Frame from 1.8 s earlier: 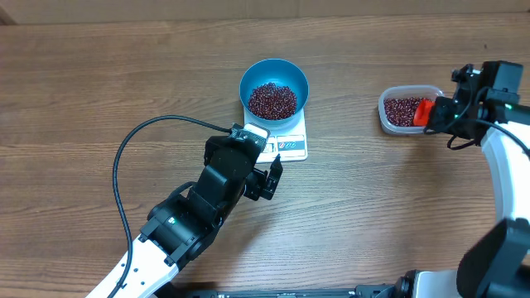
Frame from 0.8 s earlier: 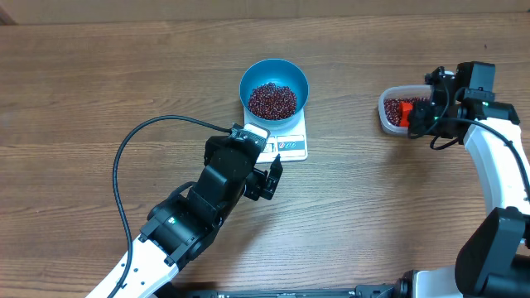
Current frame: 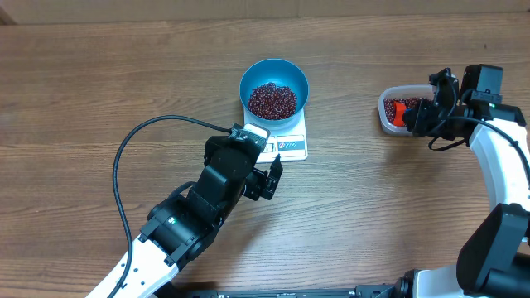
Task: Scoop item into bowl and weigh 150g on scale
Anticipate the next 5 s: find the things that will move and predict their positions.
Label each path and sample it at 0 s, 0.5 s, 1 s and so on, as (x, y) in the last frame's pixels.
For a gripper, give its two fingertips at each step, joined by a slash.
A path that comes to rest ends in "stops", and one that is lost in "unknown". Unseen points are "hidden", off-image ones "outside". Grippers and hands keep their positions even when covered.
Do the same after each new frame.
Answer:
red scoop with blue handle: (407, 116) (412, 113) (418, 107) (421, 100) (416, 92) (385, 87) (343, 85) (307, 85) (296, 84) stops
robot's right gripper: (406, 119)/(406, 119) (419, 117)/(419, 117) (432, 114)/(432, 114) (444, 111)/(444, 111) (438, 103)/(438, 103) (402, 99)/(402, 99) (360, 90)/(360, 90) (328, 91)/(328, 91) (312, 92)/(312, 92) (316, 89)/(316, 89) (316, 90)/(316, 90)

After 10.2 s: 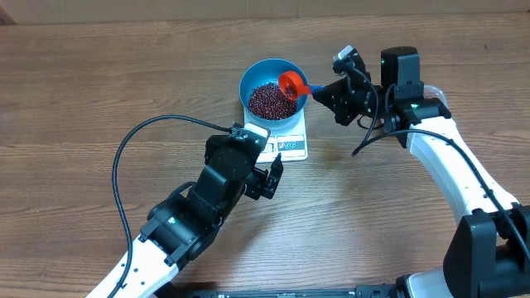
red scoop with blue handle: (300, 87) (301, 85) (299, 84) (335, 75) (376, 72) (410, 80) (419, 96) (443, 97) (440, 98) stops
robot's right gripper: (318, 93)/(318, 93) (318, 91)/(318, 91) (318, 90)/(318, 90) (357, 83)/(357, 83) (401, 82)/(401, 82) (430, 93)/(430, 93) (436, 107)/(436, 107) (456, 107)/(456, 107) (438, 107)/(438, 107) stops

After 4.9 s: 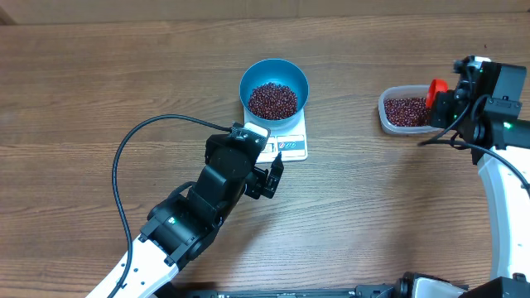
red scoop with blue handle: (441, 98) (425, 109) (418, 116) (416, 119) (414, 121) stops
robot's right gripper: (442, 104)/(442, 104) (429, 111)/(429, 111) (418, 110)/(427, 120) (412, 117)/(433, 136) (404, 122)/(440, 139) (402, 127)/(442, 135) stops

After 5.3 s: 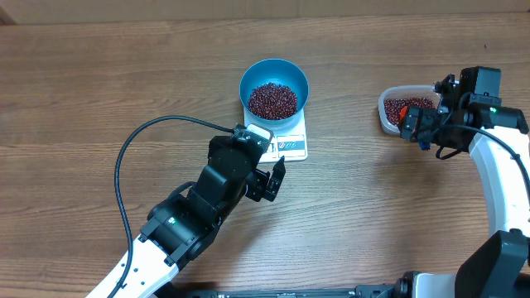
robot's left gripper: (240, 139)/(282, 159) (235, 150)/(275, 170) (238, 157)/(277, 176) (242, 163)/(280, 175) (244, 157)/(283, 165) (244, 157)/(283, 166) (243, 157)/(282, 165) (243, 157)/(282, 165) (243, 157)/(282, 165) (242, 157)/(281, 165) (240, 149)/(280, 160)

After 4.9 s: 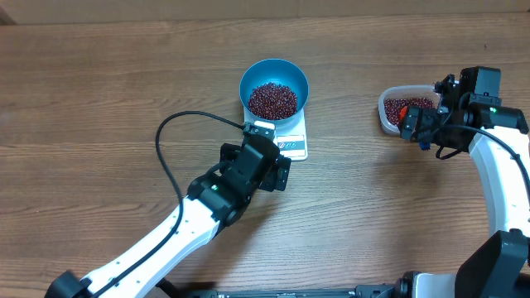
robot's left gripper: (242, 150)/(282, 159) (218, 149)/(262, 157) (155, 145)/(204, 142) (114, 167)/(160, 155) (112, 167)/(155, 157) (117, 170)/(163, 162) (130, 178)/(174, 171) stops

